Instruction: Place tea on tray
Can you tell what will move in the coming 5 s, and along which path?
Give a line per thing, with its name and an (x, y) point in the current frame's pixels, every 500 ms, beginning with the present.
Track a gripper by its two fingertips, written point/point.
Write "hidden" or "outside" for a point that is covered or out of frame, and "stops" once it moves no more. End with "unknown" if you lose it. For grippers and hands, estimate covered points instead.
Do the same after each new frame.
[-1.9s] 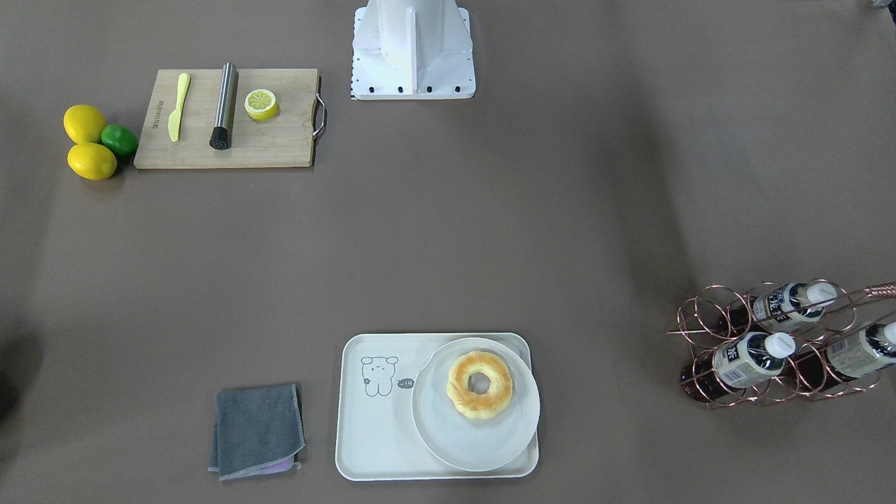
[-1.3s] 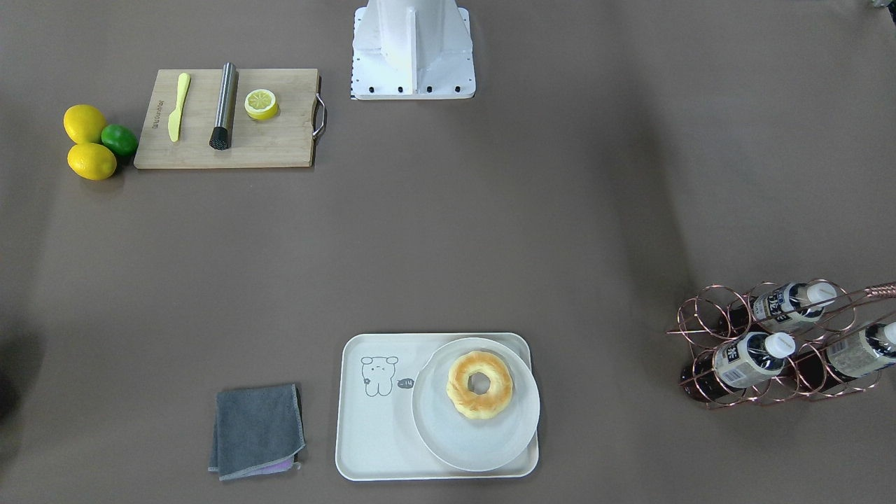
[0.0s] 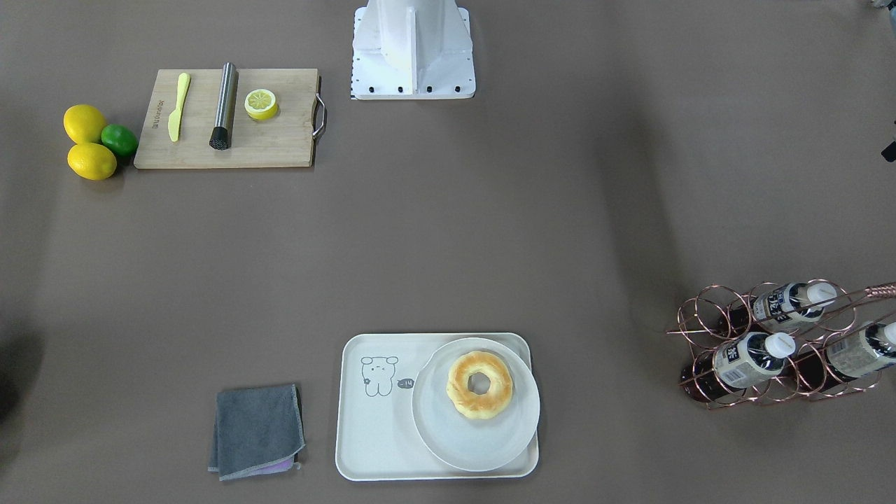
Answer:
robot's left gripper: outside/(890, 161) outside/(860, 143) (840, 161)/(791, 152) (825, 191)/(769, 189) (835, 225)/(771, 221) (838, 256)/(773, 251) (860, 290)/(794, 285) (856, 299)/(795, 294) (840, 296)/(789, 291) (826, 293)/(783, 288) (843, 297)/(801, 292)

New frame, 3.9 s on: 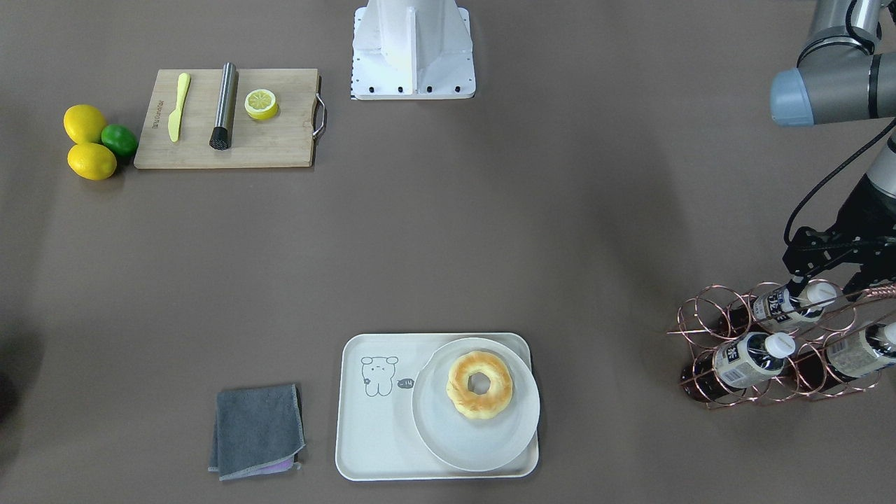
dark tea bottle with white cap: (776, 308) (776, 308) (776, 308) (776, 308) (776, 309) (777, 309) (794, 305) (810, 293) (801, 261) (733, 231) (665, 200)
robot's left gripper: (845, 297)/(792, 292) (826, 293)/(783, 288) (839, 296)/(797, 291) (847, 301)/(804, 296) (836, 301)/(802, 298) (829, 303)/(806, 301) (847, 302)/(823, 299) (884, 284)/(859, 281) (888, 240)/(863, 237) outside/(872, 212) (781, 157)/(758, 154)

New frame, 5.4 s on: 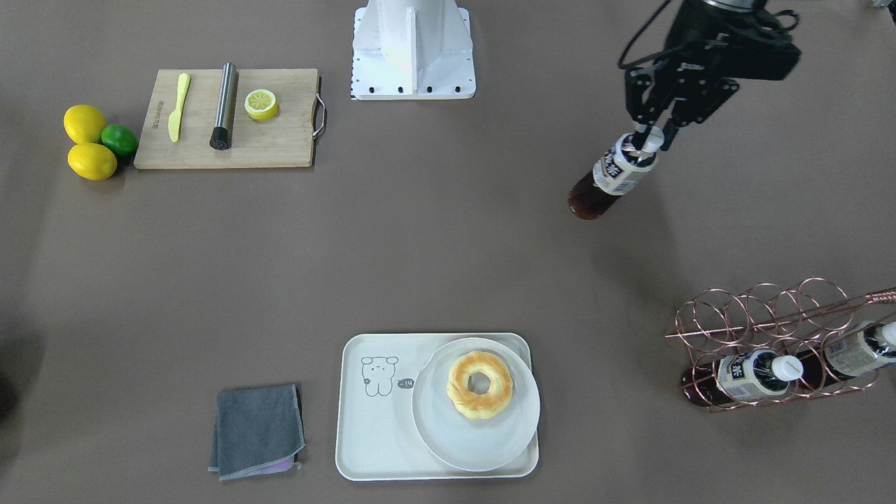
dark tea bottle with white cap: (613, 176) (535, 172) (457, 169) (438, 175) (430, 183) (422, 191) stops
robot's left gripper: (658, 146)/(637, 145) (531, 125)/(509, 126) (471, 133)/(450, 136) (442, 143)/(420, 146) (436, 158)/(415, 160) (438, 161)/(417, 163) (435, 160)/(415, 162) (436, 162)/(416, 164) (451, 155)/(401, 160) (474, 149)/(414, 149) (543, 194)/(483, 190)

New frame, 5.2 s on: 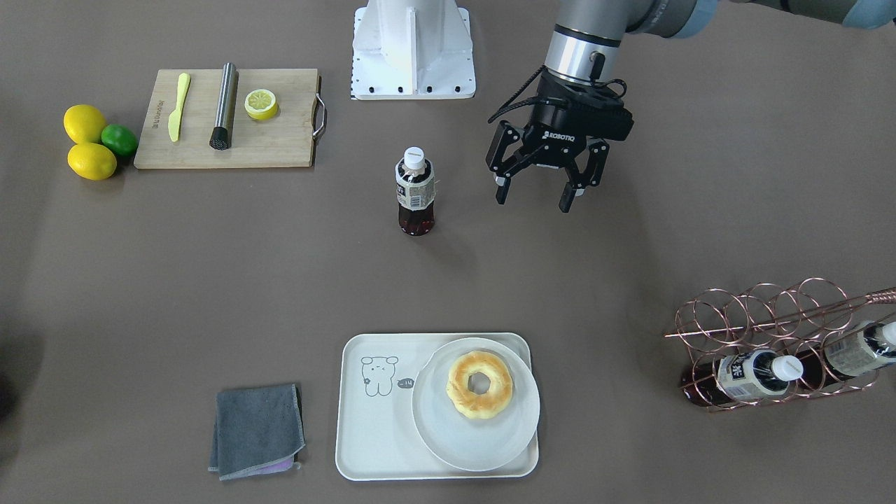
robot's left gripper: (560, 209)/(502, 200) (585, 232)/(532, 217) (654, 226)/(605, 212) (819, 211)/(765, 192) outside/(849, 177) outside outside outside outside outside outside
robot's right gripper: outside outside outside outside (186, 179)/(126, 190) (351, 119)/(288, 124) (418, 113)/(358, 116) (444, 127)/(387, 130) (450, 136)/(393, 139) (449, 149)/(393, 150) (445, 156)/(396, 156)

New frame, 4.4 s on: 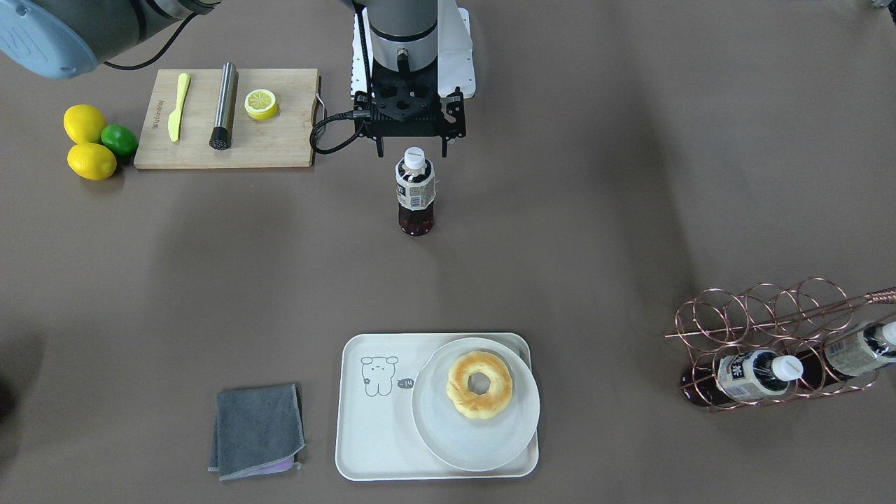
dark tea bottle with white cap: (416, 193) (415, 196) (415, 198) (409, 214) (391, 259) (377, 349) (371, 368) (366, 377) (363, 384) stops
robot's right gripper: (449, 148)/(393, 150) (446, 155)/(394, 156) (431, 161)/(411, 161) (428, 167)/(406, 167) (412, 222)/(387, 221) (393, 320)/(367, 319) (383, 361)/(358, 360) (378, 364)/(353, 363) (381, 363)/(356, 362) (400, 354)/(344, 352) (371, 282)/(298, 276)

